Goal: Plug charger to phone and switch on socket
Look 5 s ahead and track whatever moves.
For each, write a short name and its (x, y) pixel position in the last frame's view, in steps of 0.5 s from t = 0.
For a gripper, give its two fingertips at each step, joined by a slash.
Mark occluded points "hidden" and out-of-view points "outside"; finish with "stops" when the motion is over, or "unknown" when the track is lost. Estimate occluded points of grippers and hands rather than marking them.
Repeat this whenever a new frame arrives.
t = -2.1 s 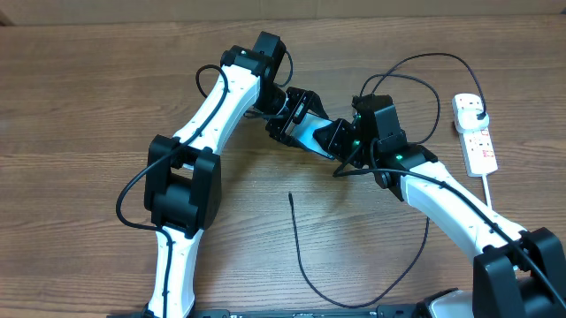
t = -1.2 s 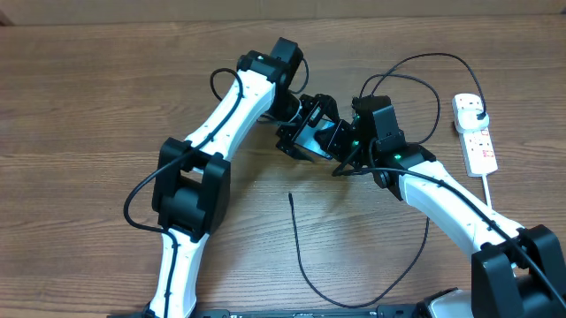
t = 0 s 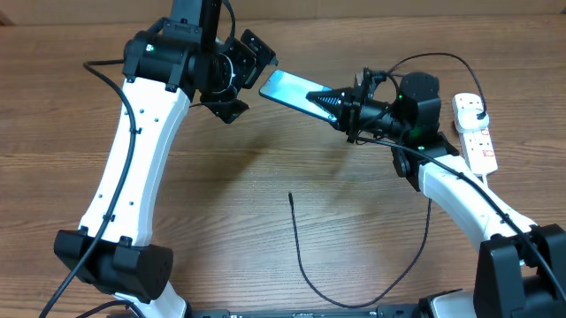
blue-screen smartphone: (299, 95) (301, 89) (306, 82) (306, 80) (305, 81) (305, 81) (305, 79) (302, 77) (300, 76) stops
robot's left gripper: (247, 105)/(275, 62) (256, 85)/(279, 50) (275, 81)/(293, 52) (276, 79)/(288, 53) (278, 78)/(288, 57) (282, 70)/(286, 59) (283, 69)/(287, 59) (274, 92)/(294, 46) (263, 84)/(278, 47) (267, 73)/(274, 55) (270, 78)/(280, 54)
robot's right gripper: (309, 99)/(309, 99) (308, 87)/(308, 87) (306, 82)/(306, 82) (303, 79)/(303, 79) (302, 79)/(302, 79) (301, 80)/(301, 80) (302, 79)/(302, 79) (302, 79)/(302, 79) (302, 79)/(302, 79) (301, 83)/(301, 83) (303, 85)/(303, 85)

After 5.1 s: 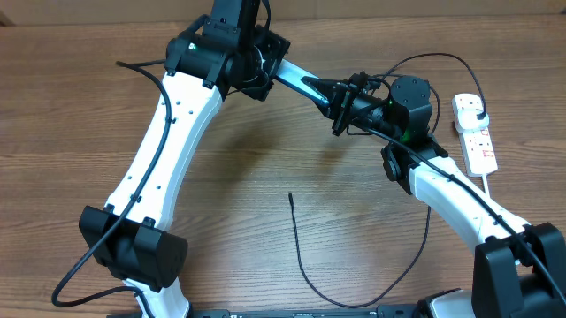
blue-screen smartphone: (299, 80) (305, 73) (308, 72) (308, 72) (308, 72) (310, 72) (312, 73) stops
robot's left gripper: (270, 80)/(283, 50) (262, 74)/(277, 28) (274, 68)/(276, 34) (273, 64)/(277, 39) (248, 71)/(268, 28) (280, 71)/(299, 41) (288, 70)/(302, 49) (283, 66)/(293, 49) (289, 56)/(293, 49) stops
robot's right gripper: (303, 84)/(303, 84) (317, 77)/(317, 77) (319, 77)/(319, 77) (319, 77)/(319, 77) (319, 77)/(319, 77) (317, 77)/(317, 77) (315, 77)/(315, 77) (315, 74)/(315, 74) stops

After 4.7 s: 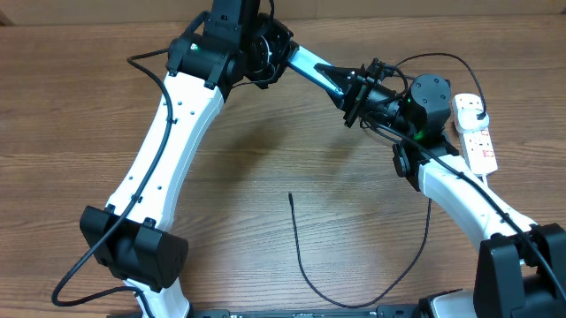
blue-screen smartphone: (315, 71) (316, 72) (317, 74) (309, 78) (267, 73) (246, 101) (236, 127) (238, 115) (248, 80) (249, 87) (253, 92)
robot's left gripper: (291, 54)/(294, 49) (291, 54)/(293, 50) (291, 54)/(292, 52) (291, 57)/(291, 56) (258, 50)/(258, 49) (248, 65)/(248, 65) (250, 103)/(250, 103) (255, 82)/(255, 83) (250, 44)/(250, 44) (256, 62)/(256, 61) (258, 63)/(258, 63)
robot's right gripper: (316, 72)/(316, 73) (316, 71)/(315, 74) (317, 69)/(313, 78) (321, 56)/(308, 90) (320, 55)/(305, 99) (304, 97)/(303, 110) (302, 142)/(303, 136) (286, 155)/(298, 151) (287, 173)/(315, 168) (287, 201)/(320, 188) (299, 203)/(331, 191)

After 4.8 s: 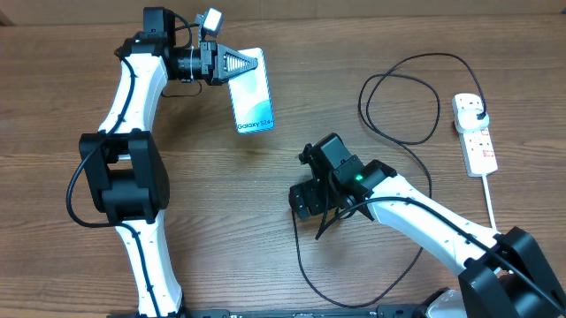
blue-screen smartphone: (250, 91) (258, 92) (258, 92) (257, 90) (251, 85) (234, 82) (221, 79) (217, 75) (223, 69) (223, 61) (221, 53)
black charger cable plug: (291, 199) (291, 199) hidden hidden hidden hidden (231, 182) (229, 152) (240, 120) (240, 110) (238, 106)
robot's left gripper: (257, 62)/(257, 62) (264, 66)/(264, 66) (264, 64)/(264, 64) (264, 62)/(264, 61) (263, 59)/(264, 59) (252, 55)/(252, 55) (226, 51)/(225, 51) (214, 49)/(214, 49) (225, 44)/(225, 43) (223, 24)/(223, 24) (223, 24)/(223, 24)
robot's right gripper: (294, 203)/(326, 191) (297, 210)/(329, 197) (290, 217)/(320, 201) (286, 211)/(312, 199) (299, 204)/(299, 204) (285, 202)/(285, 202) (223, 192)/(223, 192) (245, 150)/(245, 150) (242, 121)/(242, 121) (241, 122)/(241, 122) (239, 117)/(239, 117)

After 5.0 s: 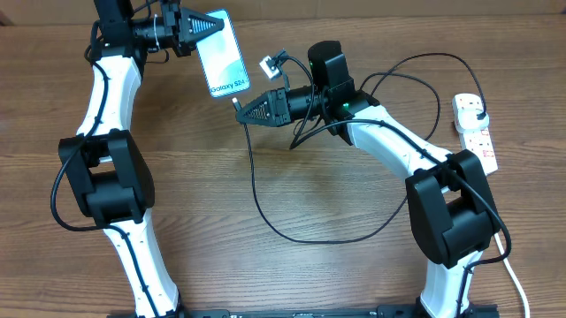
blue-screen smartphone: (221, 53) (223, 53) (226, 54) (226, 54) (224, 53) (225, 52) (231, 51) (231, 51) (233, 55) (212, 54) (214, 57)
black charger cable plug: (238, 106) (238, 105) (237, 104) (237, 103) (238, 101) (240, 99) (243, 98) (243, 97) (244, 100) (224, 100) (226, 104)
robot's left gripper: (223, 24)/(223, 24) (230, 25)/(230, 25) (230, 25)/(230, 25) (230, 25)/(230, 25) (225, 24)/(225, 24) (228, 24)/(228, 24) (233, 23)/(233, 23) (233, 23)/(233, 23) (235, 25)/(235, 25) (213, 25)/(213, 25) (211, 26)/(211, 26)
robot's right gripper: (239, 117)/(239, 117) (239, 115)/(239, 115) (239, 114)/(239, 114) (239, 112)/(239, 112) (241, 109)/(241, 109) (242, 108)/(242, 108) (244, 106)/(244, 106) (243, 106)/(243, 106) (242, 102)/(245, 102) (243, 97)/(257, 100) (276, 102)/(293, 109)

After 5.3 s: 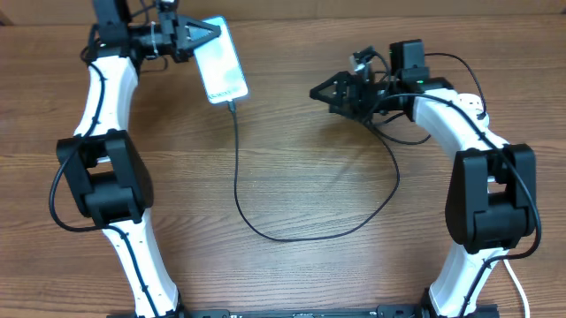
blue-screen smartphone: (219, 60) (271, 106) (290, 123) (292, 129) (293, 134) (294, 138) (294, 140) (294, 140) (295, 143) stops
black charger cable plug: (232, 107) (276, 147) (291, 163) (293, 167) (296, 171) (297, 175) (296, 177) stops
robot's left gripper: (225, 33)/(225, 33) (275, 83)/(275, 82) (296, 100)/(296, 100) (299, 113)/(299, 113) (299, 114)/(300, 114) (298, 119)/(299, 119) (296, 120)/(302, 118) (296, 121)/(301, 118) (296, 122)/(301, 119) (293, 123)/(303, 119) (289, 127)/(309, 117)
robot's right gripper: (315, 95)/(331, 107) (324, 100)/(345, 111) stops

